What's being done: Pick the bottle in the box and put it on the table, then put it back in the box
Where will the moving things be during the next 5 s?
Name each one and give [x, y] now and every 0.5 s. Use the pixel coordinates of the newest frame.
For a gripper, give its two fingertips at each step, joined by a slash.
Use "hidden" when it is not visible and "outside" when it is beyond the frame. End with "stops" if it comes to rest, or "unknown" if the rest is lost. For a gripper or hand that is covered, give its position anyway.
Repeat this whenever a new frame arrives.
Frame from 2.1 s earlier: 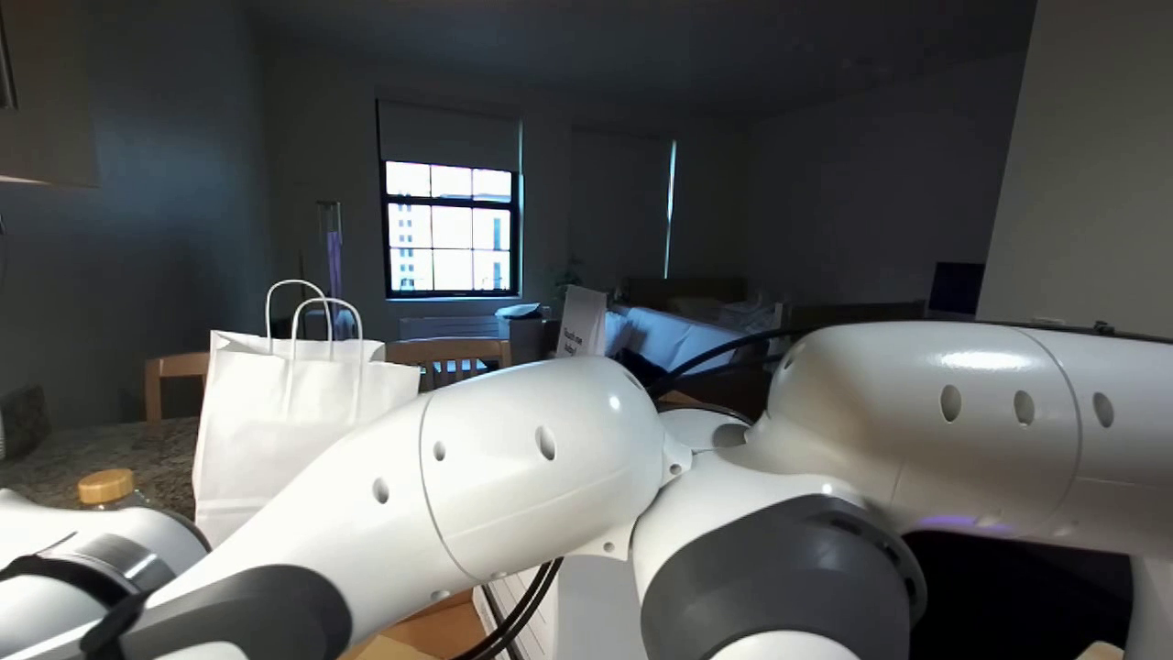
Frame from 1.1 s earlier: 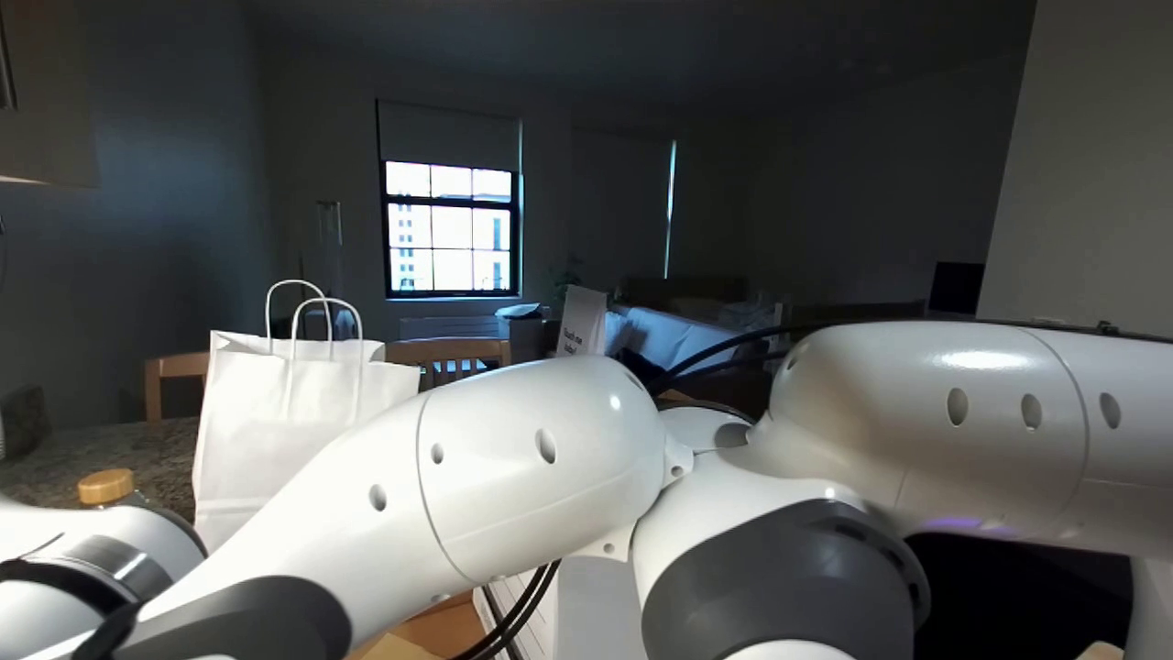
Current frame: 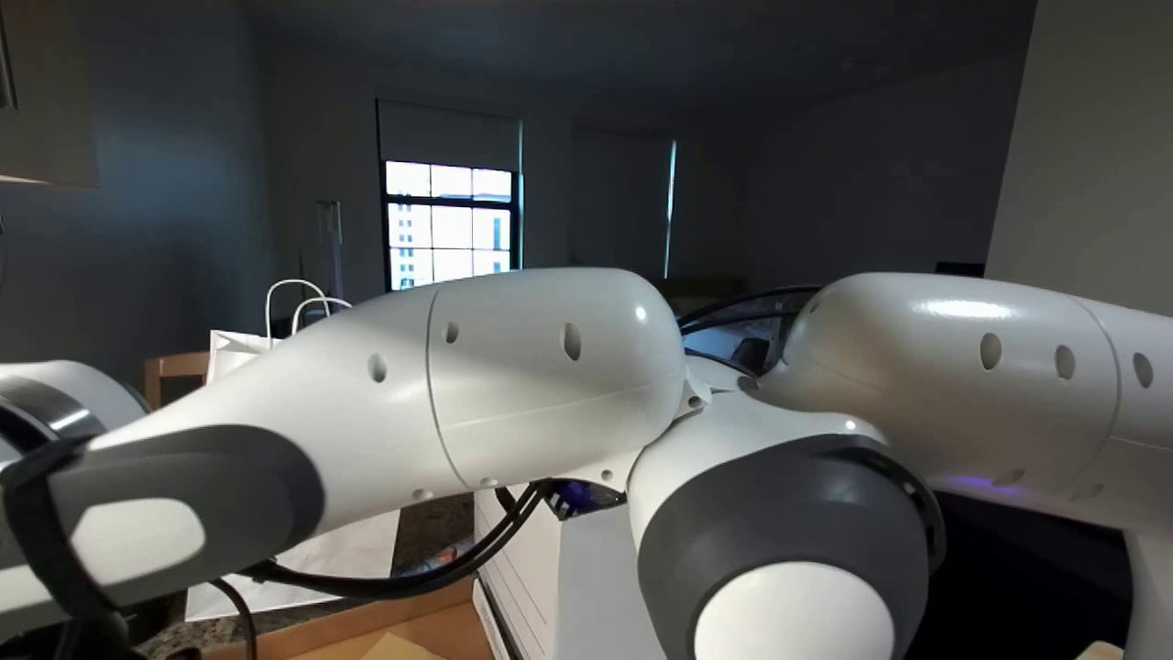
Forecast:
clear plastic bottle with blue cap: hidden hidden hidden hidden [326, 457] [380, 408] [443, 352] [499, 316] [545, 300] [576, 289] [605, 368]
gripper: outside outside outside [274, 580]/[226, 605] [316, 459]/[277, 479] [385, 371]/[359, 387] [425, 319]/[405, 334] [470, 286]/[458, 300] [506, 264]/[495, 278] [533, 245]/[526, 260] [554, 231]/[549, 250]

